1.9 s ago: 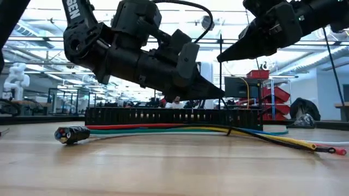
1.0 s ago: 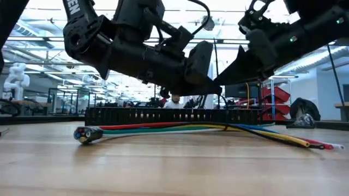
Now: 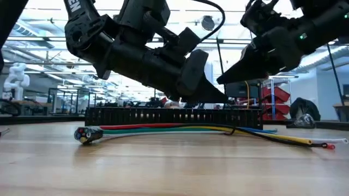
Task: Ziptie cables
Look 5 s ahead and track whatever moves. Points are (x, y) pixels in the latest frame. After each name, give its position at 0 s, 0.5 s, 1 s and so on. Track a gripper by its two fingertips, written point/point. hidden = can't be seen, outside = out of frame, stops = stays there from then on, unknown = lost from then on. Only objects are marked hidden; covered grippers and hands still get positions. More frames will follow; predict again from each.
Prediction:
multicolored cable bundle: (206, 131) (206, 131) (206, 131) (207, 131) (207, 131) (207, 131) (207, 131) (207, 131) (208, 130) (209, 125) (222, 122)
black zip tie: (225, 95) (231, 90) (234, 89) (236, 88) (237, 88) (238, 88) (238, 88) (237, 88) (234, 85) (230, 75) (229, 66)
left gripper: (227, 101)/(227, 97) (227, 90)/(228, 87) (231, 87)/(232, 84) (236, 89)/(238, 86) (241, 91)/(243, 87) (241, 93)/(244, 89) (240, 94)/(242, 91) (239, 96)/(241, 93) (237, 104)/(239, 101) (237, 113)/(239, 109) (237, 110)/(239, 107)
right gripper: (219, 83)/(217, 80) (226, 79)/(223, 75) (230, 76)/(227, 72) (231, 76)/(228, 71) (233, 75)/(229, 71) (233, 75)/(230, 70) (233, 75)/(230, 70) (232, 73)/(228, 69) (226, 65)/(223, 61) (222, 48)/(220, 44) (222, 38)/(219, 35)

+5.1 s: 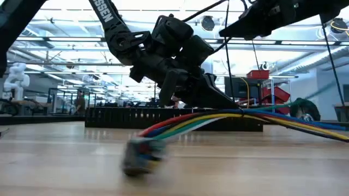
multicolored cable bundle: (225, 121) (221, 128) (228, 138) (234, 148) (234, 148) (234, 148) (229, 146) (219, 141) (215, 139) stops
black zip tie: (228, 64) (229, 62) (231, 79) (233, 97) (232, 95) (232, 95) (226, 101) (214, 110) (210, 110) stops
black zip tie: (2, 132) (2, 132) (2, 132) (2, 132) (2, 132) (2, 132) (2, 132) (1, 133) (17, 134) (59, 136) (100, 137)
black slotted cable duct: (174, 119) (174, 119) (174, 119) (174, 119) (167, 119) stops
left gripper: (237, 109)/(239, 106) (240, 105)/(242, 101) (240, 111)/(242, 108) (240, 119)/(242, 115) (219, 78)/(221, 72) (165, 40)/(170, 31) (77, 74)/(84, 66) (8, 117)/(16, 112) outside outside (71, 54)/(81, 48)
right gripper: (221, 36)/(219, 33) (221, 39)/(219, 36) (233, 55)/(231, 52) (246, 72)/(244, 68) (252, 46)/(250, 43) (243, 78)/(236, 76) (233, 118)/(219, 116) (206, 119)/(200, 116) (191, 98)/(187, 95) (171, 101)/(167, 97) (151, 104)/(147, 100)

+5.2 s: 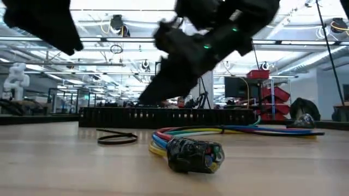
black zip tie: (117, 137) (100, 138) (100, 138) (117, 135) (135, 133) (152, 131) (162, 129) (161, 129) (152, 130) (161, 119) (188, 65)
left gripper: (71, 54)/(81, 48) (61, 63)/(70, 59) (59, 64)/(68, 60) (59, 64)/(68, 60) (60, 64)/(69, 60) (61, 64)/(69, 60) (63, 63)/(72, 58) (64, 63)/(73, 57) (63, 62)/(73, 57) (67, 60)/(77, 54) (72, 58)/(77, 55)
right gripper: (143, 105)/(139, 101) (126, 136)/(121, 132) (127, 121)/(123, 118) (133, 125)/(128, 122) (139, 130)/(134, 127) (145, 134)/(139, 132) (163, 118)/(158, 114) (171, 117)/(166, 113) (172, 126)/(167, 123) (167, 122)/(162, 119) (192, 66)/(187, 62)

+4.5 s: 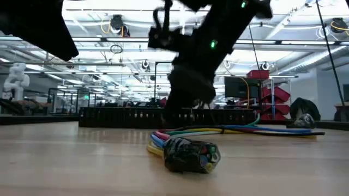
multicolored cable bundle: (214, 139) (214, 139) (214, 139) (214, 139) (214, 139) (214, 139) (214, 139) (214, 139) (214, 139) (214, 139) (205, 139)
black zip tie: (161, 119) (188, 65) (204, 26) (203, 23) (202, 24) (205, 15) (206, 9) (198, 13) (177, 57) (126, 68) (90, 75)
left gripper: (67, 60)/(77, 54) (72, 58)/(77, 55) (83, 41)/(89, 35) (101, 23)/(108, 14) (126, 14)/(131, 7) (154, 6)/(158, 3) (179, 0)/(181, 0) (188, 3)/(189, 0) (174, 51)/(175, 46) (125, 66)/(127, 61) (93, 72)/(96, 67)
right gripper: (167, 122)/(162, 119) (192, 66)/(187, 62) (215, 31)/(210, 27) (213, 30)/(209, 26) (206, 28)/(202, 24) (206, 16)/(202, 11) (205, 8)/(201, 3) (206, 17)/(202, 12) (220, 70)/(215, 66) (198, 116)/(185, 110) (178, 137)/(161, 129)

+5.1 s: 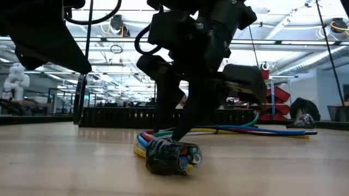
multicolored cable bundle: (203, 139) (203, 139) (209, 136) (216, 128) (212, 122) (207, 115) (219, 130) stops
black zip tie: (206, 110) (206, 110) (223, 111) (249, 112) (251, 112) stops
black zip tie: (84, 76) (87, 77) (91, 75) (97, 70) (104, 69) (110, 68) (130, 73) (132, 83) (133, 83) (136, 84) (137, 89)
left gripper: (87, 73)/(91, 68) (90, 75)/(94, 71) (93, 74)/(97, 69) (98, 70)/(102, 65) (104, 72)/(107, 68) (110, 75)/(113, 71) (130, 75)/(134, 70) (133, 83)/(136, 78) (133, 83)/(136, 78) (131, 81)/(135, 76) (124, 92)/(130, 83)
right gripper: (174, 140)/(158, 132) (164, 141)/(144, 135) (162, 139)/(147, 135) (168, 130)/(162, 127) (162, 116)/(157, 113) (155, 102)/(151, 100) (156, 99)/(151, 90) (137, 56)/(132, 51) (135, 59)/(130, 54) (135, 66)/(130, 60) (137, 67)/(131, 61)

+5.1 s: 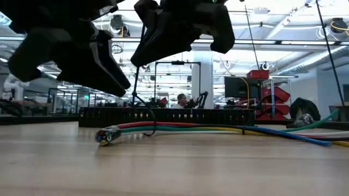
black zip tie: (253, 112) (253, 112) (253, 112) (253, 112) (252, 113) (250, 114) (247, 116) stops
black zip tie: (137, 90) (136, 91) (138, 86) (140, 81) (138, 77) (132, 73) (127, 70) (120, 71) (118, 71) (118, 71) (125, 70)
left gripper: (122, 96)/(130, 85) (133, 99)/(142, 90) (134, 102)/(141, 95) (135, 106)/(140, 100) (134, 108)/(139, 103) (132, 108)/(136, 103) (130, 107)/(134, 102) (103, 85)/(110, 79) (99, 73)/(105, 58) (118, 125)/(125, 116) (125, 126)/(128, 121)
right gripper: (137, 66)/(131, 60) (136, 65)/(130, 59) (142, 56)/(137, 50) (148, 47)/(143, 41) (158, 41)/(152, 35) (173, 40)/(165, 34) (187, 38)/(178, 32) (230, 43)/(226, 33) (250, 93)/(245, 86) (245, 124)/(240, 122) (245, 127)/(240, 125)

